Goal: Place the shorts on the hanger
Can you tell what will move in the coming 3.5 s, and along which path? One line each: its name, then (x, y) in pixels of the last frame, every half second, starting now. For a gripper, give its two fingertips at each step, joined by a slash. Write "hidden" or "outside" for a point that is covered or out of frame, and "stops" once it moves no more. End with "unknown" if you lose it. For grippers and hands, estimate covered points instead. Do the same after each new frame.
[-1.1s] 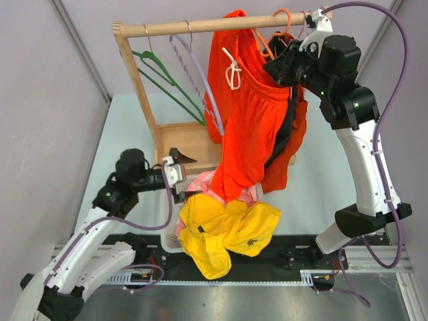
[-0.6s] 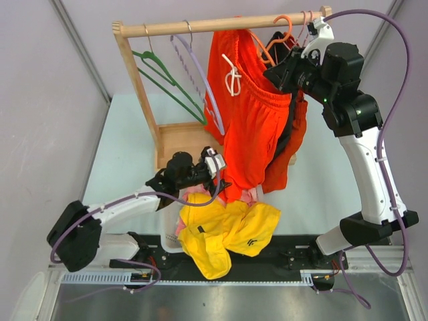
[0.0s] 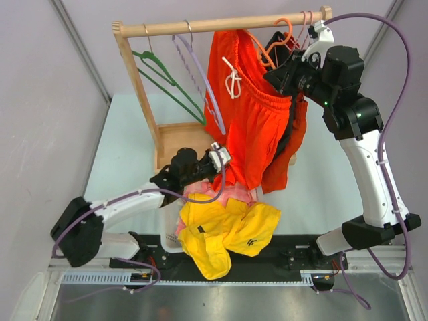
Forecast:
orange plastic hanger: (264, 49) (267, 48) (270, 44) (270, 43) (274, 46) stops
robot's left gripper: (230, 163)/(230, 163) (211, 135)/(217, 143) (198, 129)/(214, 152) (191, 146)/(205, 171) (173, 139)/(190, 158) (154, 131)/(175, 144) (138, 138)/(161, 148) (132, 164)/(155, 175)
robot's right gripper: (267, 74)/(268, 74) (268, 75)/(269, 75) (272, 67)/(274, 67) (269, 62)/(271, 62) (268, 65)/(278, 64) (269, 73)/(293, 65) (278, 119)/(304, 105) (278, 174)/(297, 154)

